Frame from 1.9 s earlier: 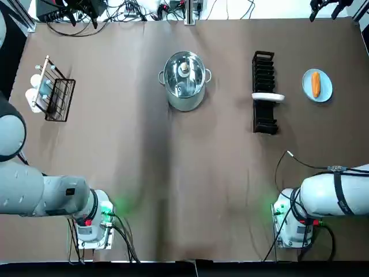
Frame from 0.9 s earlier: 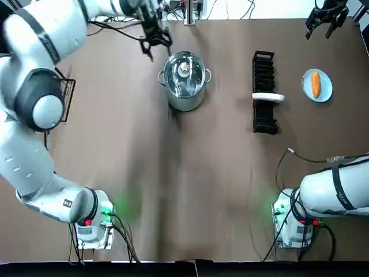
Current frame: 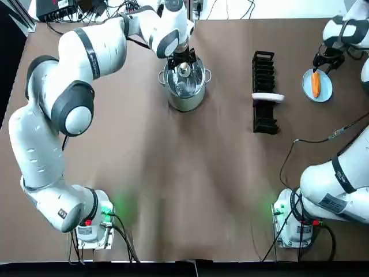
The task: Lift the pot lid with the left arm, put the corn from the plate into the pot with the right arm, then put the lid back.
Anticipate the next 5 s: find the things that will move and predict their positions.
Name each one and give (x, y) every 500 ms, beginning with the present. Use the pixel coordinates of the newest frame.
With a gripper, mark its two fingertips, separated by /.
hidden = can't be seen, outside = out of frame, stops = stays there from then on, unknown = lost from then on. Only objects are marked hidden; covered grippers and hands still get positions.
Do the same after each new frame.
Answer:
glass pot lid: (184, 74) (184, 74) (184, 74) (184, 73) (176, 65) (155, 59) (132, 75) (123, 88) (122, 92) stops
orange corn cob: (316, 84) (316, 85) (317, 84) (317, 66) (306, 46) (274, 45) (236, 57) (208, 69) (187, 78) (183, 79) (183, 81)
left gripper: (175, 70)/(192, 67) (176, 72)/(193, 69) (178, 71)/(190, 69) (178, 67)/(188, 66) (170, 60)/(180, 58) (150, 54)/(159, 51) (126, 69)/(136, 67) (117, 81)/(126, 80) (116, 84)/(126, 84) stops
right gripper: (314, 72)/(326, 74) (312, 83)/(323, 86) (312, 84)/(321, 84) (313, 67)/(322, 64) (301, 48)/(310, 44) (270, 46)/(279, 42) (231, 57)/(241, 54) (203, 68)/(213, 65) (183, 76)/(192, 74) (179, 78)/(188, 77) (178, 80)/(189, 79)

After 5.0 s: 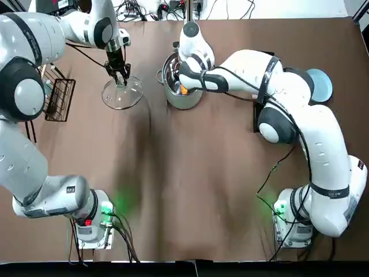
glass pot lid: (122, 92) (120, 84) (121, 75) (144, 67) (171, 65) (179, 71) (183, 74) stops
left gripper: (117, 85)/(126, 85) (115, 76)/(124, 76) (116, 68)/(125, 66) (137, 59)/(147, 57) (164, 58)/(174, 56) (173, 64)/(183, 61) (178, 67)/(188, 65) (178, 67)/(188, 65) (176, 67)/(189, 65) (175, 67)/(189, 65) (173, 68)/(190, 65)
right gripper: (178, 80)/(189, 79) (177, 77)/(191, 76) (178, 71)/(195, 71) (205, 44)/(225, 45) (253, 17)/(274, 14) (287, 16)/(306, 13) (301, 21)/(321, 18) (306, 21)/(327, 20) (309, 22)/(331, 22) (312, 23)/(335, 23) (315, 24)/(338, 24)

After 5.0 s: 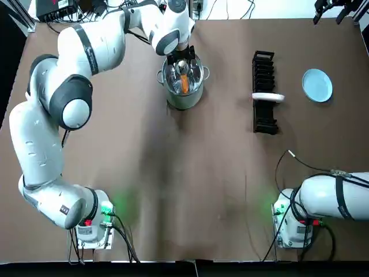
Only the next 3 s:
left gripper: (173, 68)/(190, 65) (163, 51)/(181, 45) (144, 45)/(162, 43) (125, 39)/(143, 43) (105, 31)/(124, 35) (85, 25)/(105, 27) (76, 26)/(97, 29)

